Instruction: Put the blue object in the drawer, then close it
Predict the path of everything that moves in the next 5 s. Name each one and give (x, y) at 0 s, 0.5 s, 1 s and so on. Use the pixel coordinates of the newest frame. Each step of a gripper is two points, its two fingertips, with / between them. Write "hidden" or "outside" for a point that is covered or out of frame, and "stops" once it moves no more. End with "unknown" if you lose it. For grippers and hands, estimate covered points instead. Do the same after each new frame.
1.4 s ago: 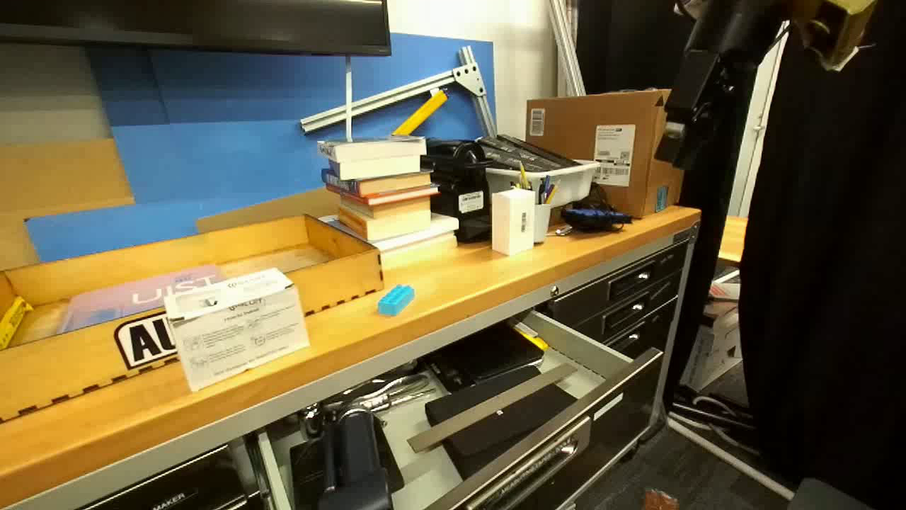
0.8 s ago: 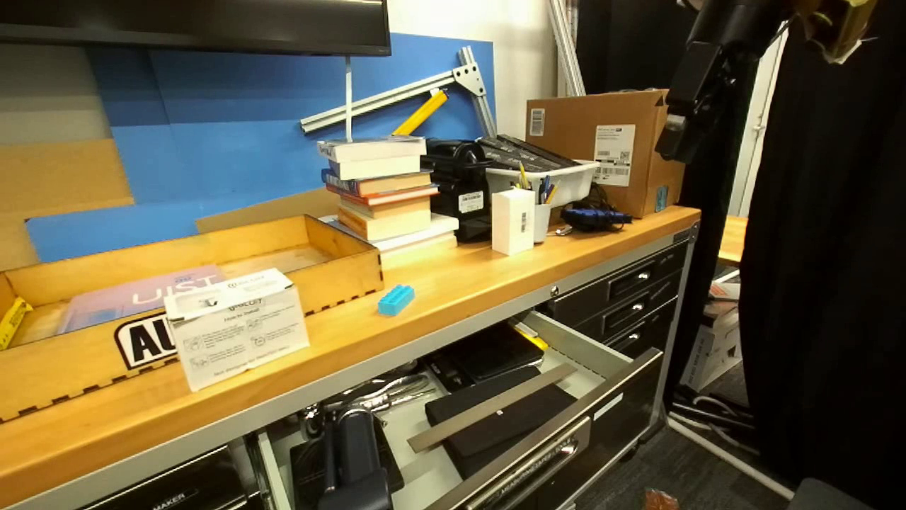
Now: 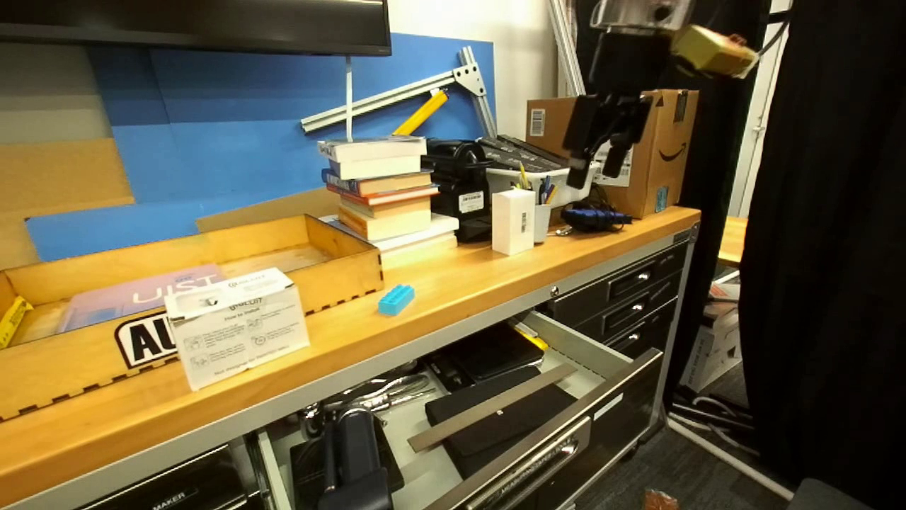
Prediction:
blue toy brick: (396, 299) (396, 299) (396, 299) (396, 299) (396, 299) (396, 299) (398, 299) (432, 300) (477, 326) (513, 374) (529, 397)
gripper: (609, 176)/(577, 188) (526, 230)/(490, 256) (467, 268)/(431, 296) (427, 280)/(394, 309) (406, 284)/(373, 314) (401, 279)/(371, 309) (410, 286)/(387, 312) (430, 292)/(412, 314) (509, 308)/(491, 331) (535, 361)/(511, 389) (565, 354)/(529, 388)

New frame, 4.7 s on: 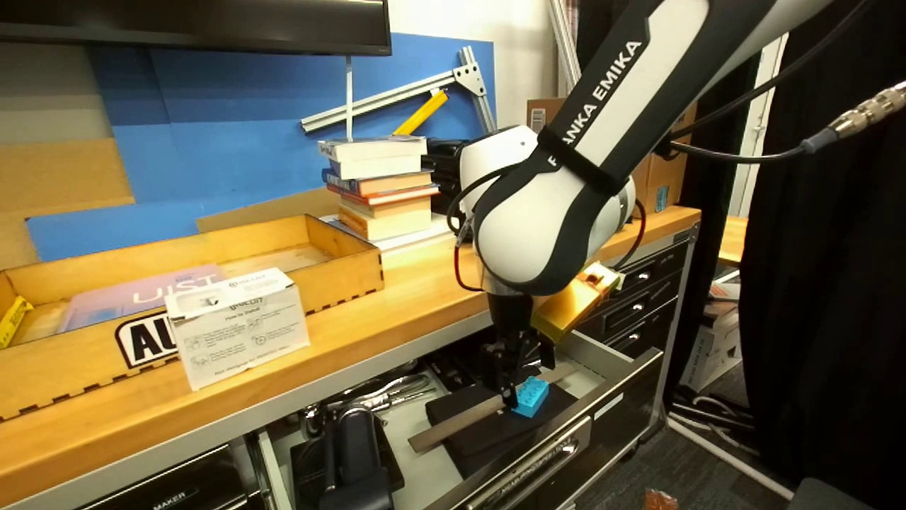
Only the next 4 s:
blue toy brick: (529, 397) (529, 397) (529, 397) (526, 394) (520, 389) (503, 375) (474, 354) hidden hidden
black metal drawer: (457, 421) (457, 421) (457, 421) (453, 418) (447, 413) (429, 398) (401, 377) (370, 357) (366, 353)
gripper: (546, 368)/(513, 404) (613, 336)/(574, 368) (676, 353)/(637, 391) (670, 383)/(633, 424) (630, 396)/(595, 438) (578, 389)/(543, 432) (532, 363)/(495, 403) (489, 347)/(452, 383) (478, 347)/(439, 381)

